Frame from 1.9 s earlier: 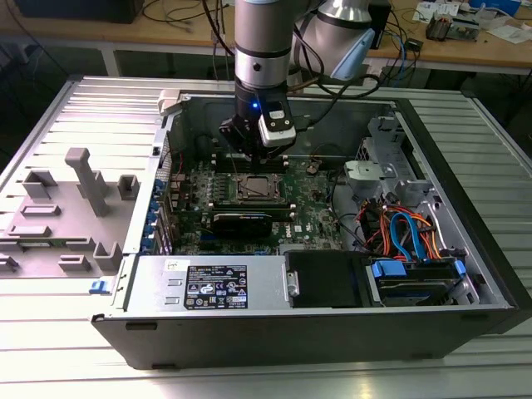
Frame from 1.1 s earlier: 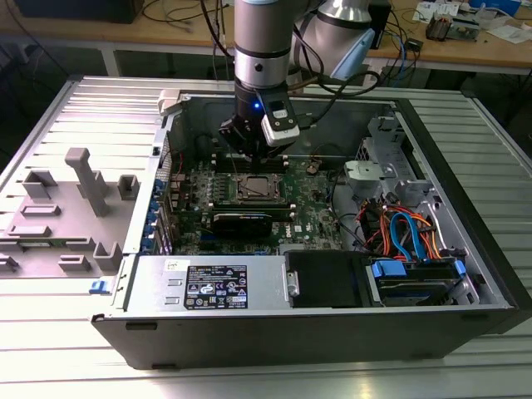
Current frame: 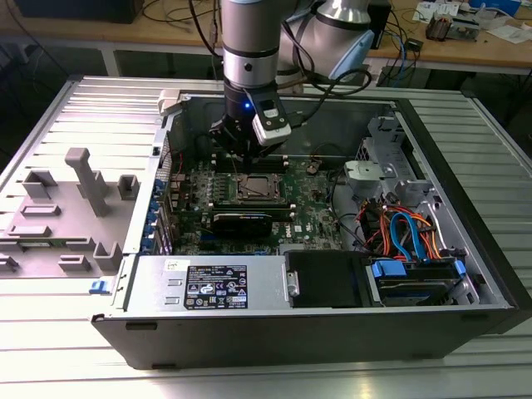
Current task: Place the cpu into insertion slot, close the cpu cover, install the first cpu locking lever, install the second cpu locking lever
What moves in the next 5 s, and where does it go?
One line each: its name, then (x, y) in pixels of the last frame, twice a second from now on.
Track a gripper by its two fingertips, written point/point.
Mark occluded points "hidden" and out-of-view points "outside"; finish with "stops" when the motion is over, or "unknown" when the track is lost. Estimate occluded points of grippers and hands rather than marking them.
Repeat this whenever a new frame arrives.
gripper: (248, 170)/(247, 170) (247, 169)/(247, 169) (241, 169)/(240, 169) (232, 168)/(231, 168) (229, 168)/(229, 168) (224, 167)/(224, 167) (223, 164)/(223, 164) (223, 162)/(223, 162) (222, 158)/(222, 158) stops

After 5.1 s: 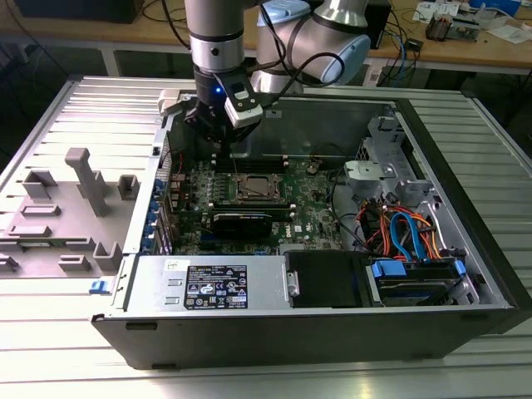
metal CPU locking lever: (234, 161) (237, 161) (246, 163) (253, 165) stops
gripper: (226, 157)/(226, 157) (231, 157)/(231, 157) (238, 158)/(238, 158) (239, 158)/(239, 158) (243, 159)/(243, 159) (244, 160)/(243, 160) (246, 161)/(245, 161) (251, 163)/(251, 163) (253, 163)/(252, 163) (254, 163)/(254, 163) (257, 164)/(257, 164)

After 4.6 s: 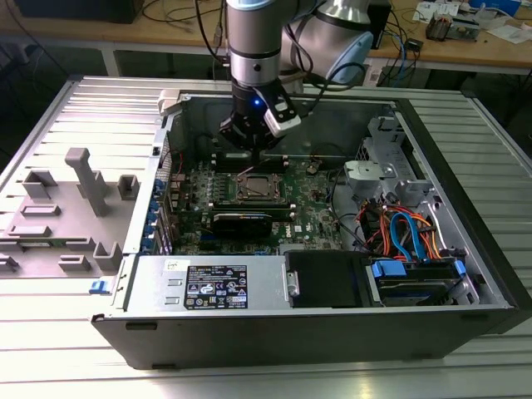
gripper: (255, 163)/(255, 163) (258, 164)/(258, 164) (259, 165)/(259, 165) (259, 166)/(259, 166) (262, 167)/(262, 167) (263, 169)/(263, 169) stops

